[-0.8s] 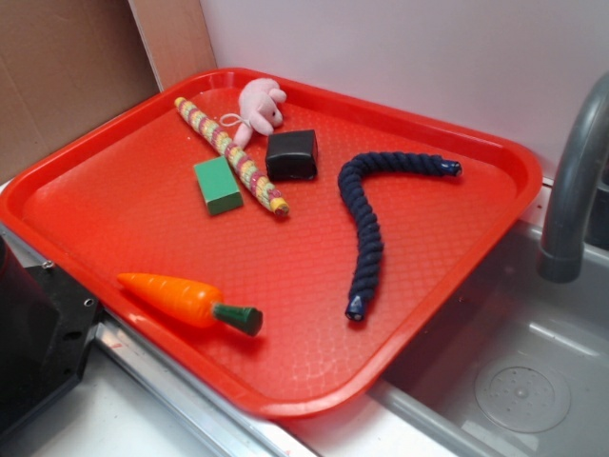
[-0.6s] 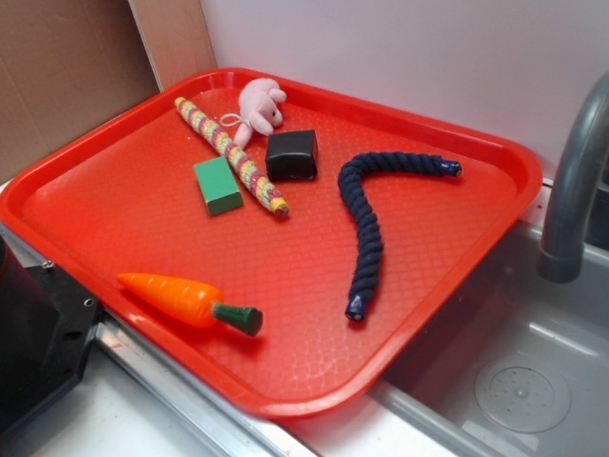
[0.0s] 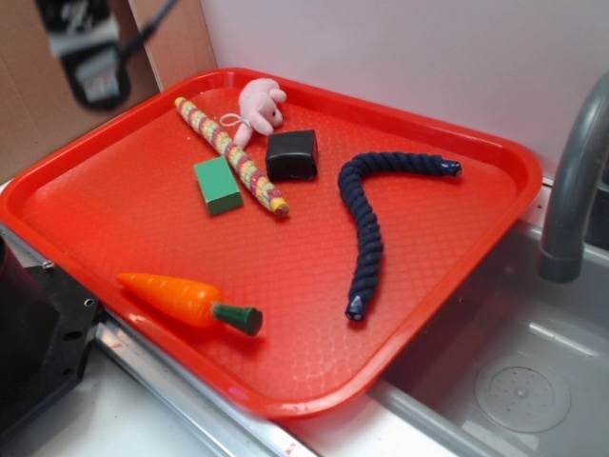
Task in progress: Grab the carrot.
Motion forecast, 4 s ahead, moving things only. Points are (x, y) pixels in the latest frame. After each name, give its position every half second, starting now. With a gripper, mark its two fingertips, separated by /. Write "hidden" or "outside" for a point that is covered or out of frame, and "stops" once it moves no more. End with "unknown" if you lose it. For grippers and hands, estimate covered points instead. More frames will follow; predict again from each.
orange toy carrot with green stem: (190, 302) (190, 302) (190, 302) (190, 302) (202, 288) (216, 275) (223, 276) (150, 231) (62, 77)
robot's right gripper: (103, 40)/(128, 85) (173, 195)/(157, 250) (176, 242)/(160, 302) (182, 246)/(167, 304) (183, 247)/(168, 305) (247, 274)/(230, 337) (259, 277)/(243, 333) (210, 254)/(199, 296) (74, 88)/(86, 112)

